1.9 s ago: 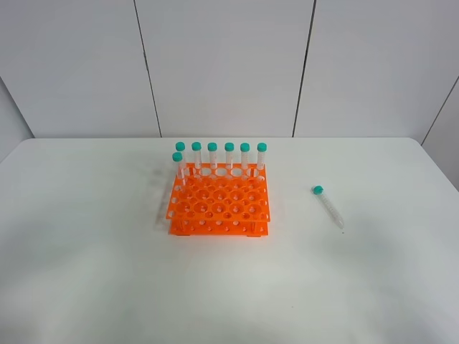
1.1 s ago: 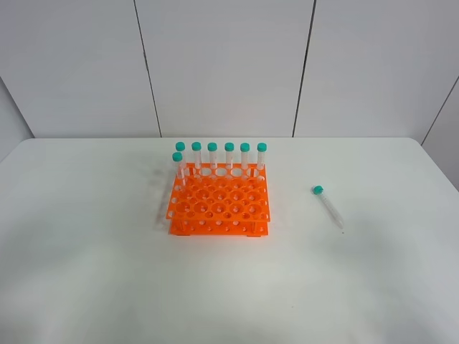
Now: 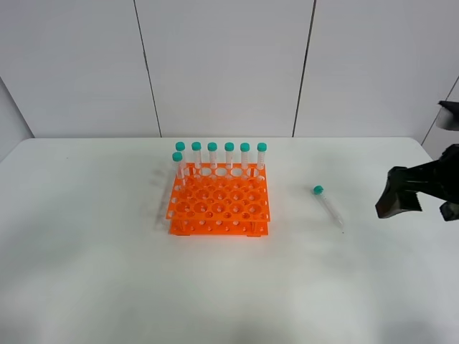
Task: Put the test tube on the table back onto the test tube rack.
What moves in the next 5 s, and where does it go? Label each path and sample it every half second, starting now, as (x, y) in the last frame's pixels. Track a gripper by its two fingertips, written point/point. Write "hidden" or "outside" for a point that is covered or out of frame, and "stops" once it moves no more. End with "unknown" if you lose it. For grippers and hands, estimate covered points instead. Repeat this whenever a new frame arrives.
clear test tube with teal cap: (328, 206) (328, 206) (328, 206) (328, 206) (328, 206) (328, 206) (328, 206) (339, 178) (352, 151) (345, 148) (295, 175)
right gripper: (379, 217)/(445, 220) (351, 205)/(403, 203) (331, 200)/(377, 194) (323, 209)/(366, 203) (317, 216)/(358, 210) (315, 218)/(356, 211) (318, 219)/(353, 214) (325, 185)/(350, 190) (339, 156)/(353, 167) (344, 162)/(348, 169) (296, 189)/(307, 199)

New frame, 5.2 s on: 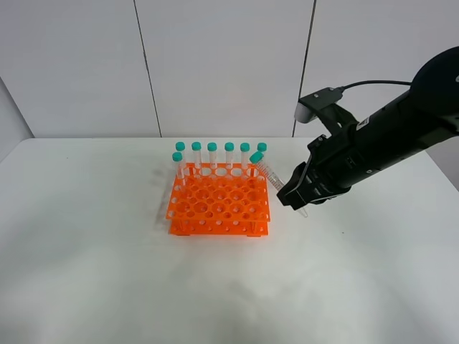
clear test tube with teal cap: (278, 184) (275, 193) (274, 189) (273, 185) (273, 181) stops
left gripper: outside outside outside (117, 145)/(115, 150) (187, 139)/(162, 162) (247, 138)/(215, 164) (266, 129)/(234, 156) (271, 132)/(239, 161) (269, 133)/(237, 160) (270, 121)/(238, 149) (269, 129)/(244, 152)
right gripper: (280, 198)/(293, 209) (277, 208)/(295, 219) (276, 204)/(294, 216) (275, 199)/(293, 213) (274, 195)/(293, 210) stops

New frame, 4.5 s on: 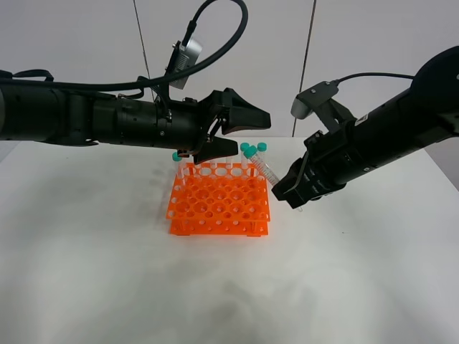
left gripper: (270, 120)/(237, 148) (269, 129)/(244, 152) (268, 138)/(250, 155) (265, 144)/(254, 156) stops
right gripper: (273, 192)/(292, 208) (273, 192)/(292, 208) (273, 192)/(292, 207) (273, 192)/(292, 207) (273, 186)/(296, 196) (273, 181)/(301, 185) (285, 173)/(321, 172) (355, 161)/(415, 155) (390, 180)/(450, 180) (429, 246)/(458, 248) (458, 285)/(458, 288)

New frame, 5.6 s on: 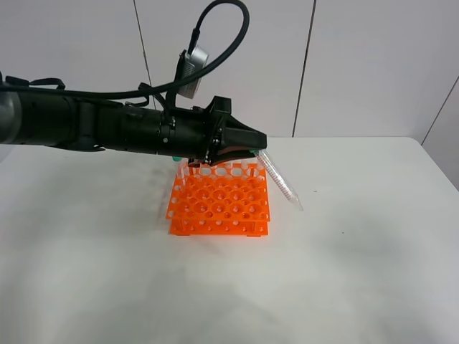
clear test tube with teal cap: (275, 178) (242, 158) (194, 133) (181, 134) (189, 148) (197, 152) (196, 149) (195, 157) (195, 162) (196, 165) (196, 166)
left gripper: (266, 142)/(257, 153) (239, 125)/(231, 132) (196, 104)/(188, 107) (188, 108)/(178, 109) (203, 127)/(190, 125) (218, 132)/(200, 130) (216, 129)/(198, 127) (215, 137)/(197, 135) (215, 143)/(198, 141) (216, 147)/(198, 145) (217, 149)/(199, 147)

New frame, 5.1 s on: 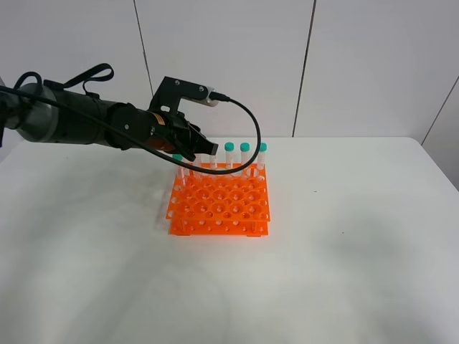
clear test tube with teal cap: (196, 166) (196, 168) (196, 171) (197, 171) (197, 173) stops
left gripper: (217, 149)/(199, 147) (217, 153)/(199, 150) (217, 158)/(199, 155) (217, 159)/(199, 156) (218, 163)/(200, 159) (218, 165)/(200, 160) (217, 167)/(200, 162) (217, 167)/(201, 161) (218, 167)/(207, 150) (194, 160)/(168, 149) (169, 153)/(128, 148)

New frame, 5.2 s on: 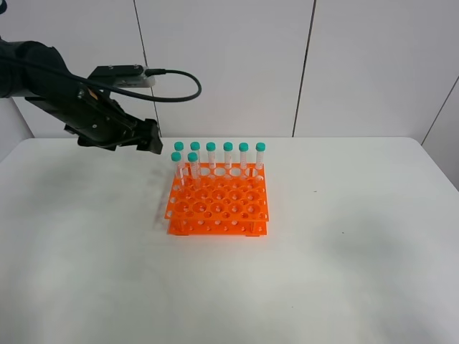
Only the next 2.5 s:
left gripper: (159, 150)/(113, 148) (93, 191)/(39, 198) outside outside outside outside

